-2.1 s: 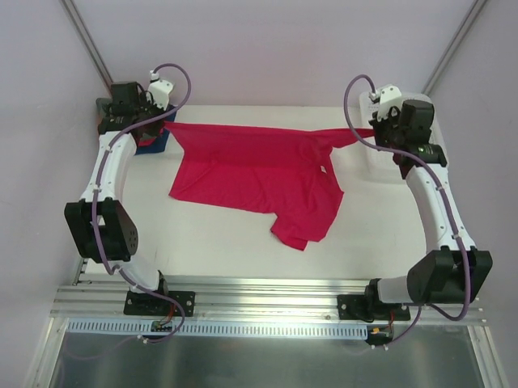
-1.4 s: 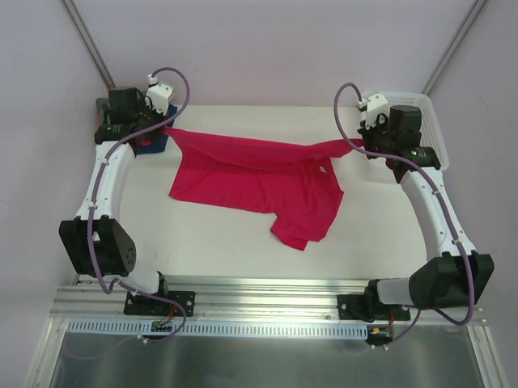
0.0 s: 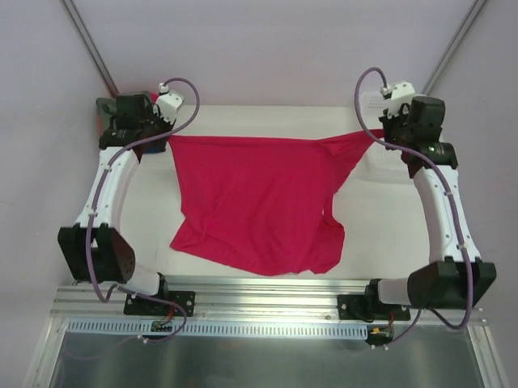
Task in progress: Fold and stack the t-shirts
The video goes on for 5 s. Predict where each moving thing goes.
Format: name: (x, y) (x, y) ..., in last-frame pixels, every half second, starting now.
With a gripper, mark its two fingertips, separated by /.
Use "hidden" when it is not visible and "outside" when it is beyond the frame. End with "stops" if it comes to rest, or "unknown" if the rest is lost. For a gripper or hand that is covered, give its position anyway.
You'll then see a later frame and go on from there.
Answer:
crimson t-shirt: (261, 199) (258, 194) (254, 168) (267, 152) (259, 143) (278, 113) (286, 169) (254, 198) (252, 201) (251, 205) (252, 211)
robot's left gripper: (166, 136)/(167, 137) (170, 134)/(171, 135) (152, 107)/(153, 107) (83, 72)/(84, 73) (148, 77)/(149, 77) (122, 76)/(124, 77) (93, 88)/(95, 89) (150, 130)/(151, 131) (150, 136)/(151, 137) (152, 147)/(153, 147) (160, 160)/(161, 160)
robot's right gripper: (389, 131)/(389, 131) (366, 141)/(366, 141) (393, 122)/(393, 122) (494, 120)/(494, 120) (410, 80)/(410, 80) (450, 89)/(450, 89) (490, 115)/(490, 115) (394, 125)/(394, 125) (347, 135)/(347, 135) (337, 156)/(337, 156) (322, 169)/(322, 169)

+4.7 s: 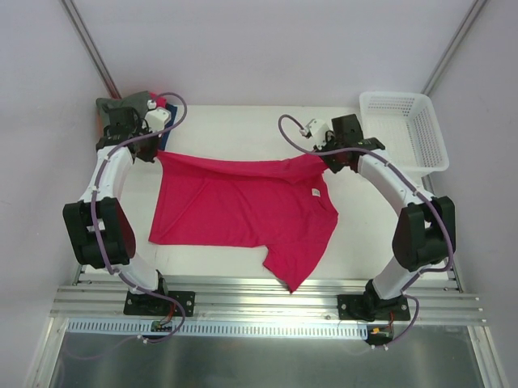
robot's left gripper: (156, 153)/(156, 153) (161, 163)/(161, 163) (161, 168)/(162, 168) (161, 171)/(162, 172) (163, 179)/(163, 179) (162, 184)/(169, 186) (155, 173)/(179, 173) (169, 172)/(192, 168) (179, 169)/(199, 163) (184, 175)/(203, 169) (185, 189)/(204, 181)
robot's right gripper: (329, 164)/(329, 164) (321, 172)/(321, 172) (322, 182)/(322, 182) (322, 183)/(322, 183) (321, 183)/(321, 183) (322, 182)/(322, 182) (319, 185)/(324, 180) (312, 176)/(325, 165) (291, 152)/(304, 146) (286, 165)/(299, 164) (293, 168)/(305, 169)

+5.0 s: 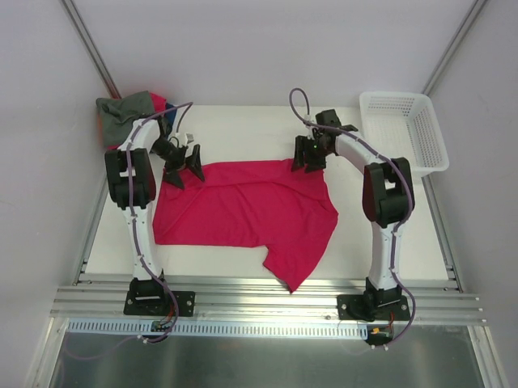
crimson t-shirt: (252, 213) (254, 209) (256, 206) (259, 203) stops
robot's left gripper: (184, 188)/(204, 180) (177, 180)/(198, 173) (176, 180)/(197, 172) (169, 172)/(192, 167) (175, 184)/(191, 179) (175, 190)/(189, 183) (174, 191)/(187, 184) (180, 191)/(184, 189) (179, 187)/(180, 187) (169, 182)/(170, 182) (166, 190)/(171, 188)
robot's right gripper: (293, 170)/(305, 171) (300, 167)/(313, 169) (301, 158)/(315, 160) (300, 160)/(314, 162) (297, 158)/(312, 160) (298, 161)/(312, 162) (299, 161)/(313, 162) stops

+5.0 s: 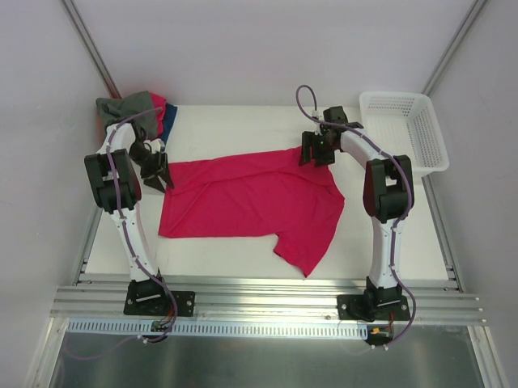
crimson t-shirt: (260, 201) (260, 201) (260, 201) (260, 201) (260, 193) (260, 191) (260, 191) (260, 191) (258, 191) (256, 189) (256, 186)
robot's left gripper: (165, 191)/(173, 188) (157, 172)/(177, 164) (171, 173)/(188, 164) (198, 196)/(214, 187) (198, 190)/(215, 181) (201, 187)/(218, 179) (193, 161)/(211, 158) (192, 168)/(210, 165) (183, 162)/(202, 159) (183, 156)/(202, 152) (188, 150)/(208, 148)
robot's right gripper: (300, 165)/(315, 166) (300, 164)/(316, 164) (304, 191)/(321, 189) (299, 203)/(315, 204) (300, 190)/(315, 193) (299, 190)/(315, 193) (295, 182)/(311, 184) (291, 163)/(307, 164) (300, 148)/(317, 149) (304, 145)/(321, 146) (310, 140)/(328, 142)

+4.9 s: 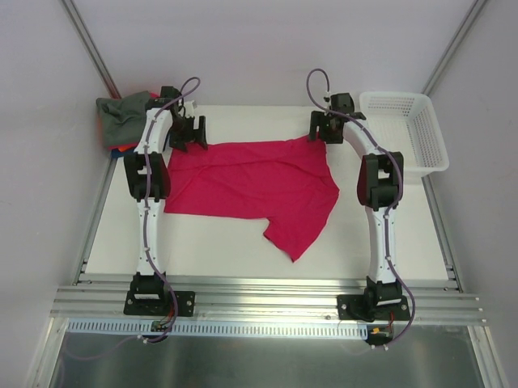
robot's left gripper: (187, 151)/(207, 149) (190, 149)/(210, 148) (189, 150)/(209, 148) (187, 149)/(208, 148) (193, 137)/(216, 138) (175, 127)/(200, 127) (157, 169)/(177, 166) (163, 194)/(180, 188) (161, 195)/(177, 188) (156, 194)/(171, 185) (158, 194)/(173, 184)
robot's right gripper: (309, 140)/(327, 142) (310, 135)/(327, 136) (290, 142)/(307, 145) (295, 148)/(312, 152) (299, 143)/(316, 148) (298, 142)/(320, 144) (301, 211)/(320, 209) (294, 239)/(309, 234) (287, 240)/(297, 235) (283, 248)/(292, 241) (295, 255)/(299, 252)

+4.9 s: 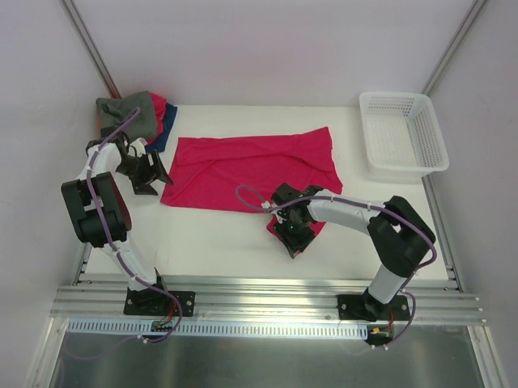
crimson t-shirt: (257, 180) (257, 180) (257, 179) (257, 179) (257, 179) (257, 179) (257, 178) (257, 176) (257, 170) (258, 165) (258, 165)
robot's left gripper: (157, 193)/(172, 184) (155, 198)/(171, 187) (154, 199)/(165, 190) (158, 202)/(167, 194) (160, 199)/(166, 194) (164, 198)/(166, 196) (164, 197)/(165, 196) (162, 192)/(162, 192) (163, 184)/(163, 184) (163, 170)/(164, 170) (166, 161)/(166, 161)
robot's right gripper: (292, 257)/(300, 251) (297, 250)/(297, 250) (297, 244)/(297, 244) (298, 242)/(298, 242) (298, 241)/(298, 241) (299, 239)/(299, 239) (303, 230)/(303, 230) (325, 213)/(325, 213) (332, 193)/(332, 193) (333, 167)/(333, 167) (329, 157)/(329, 157)

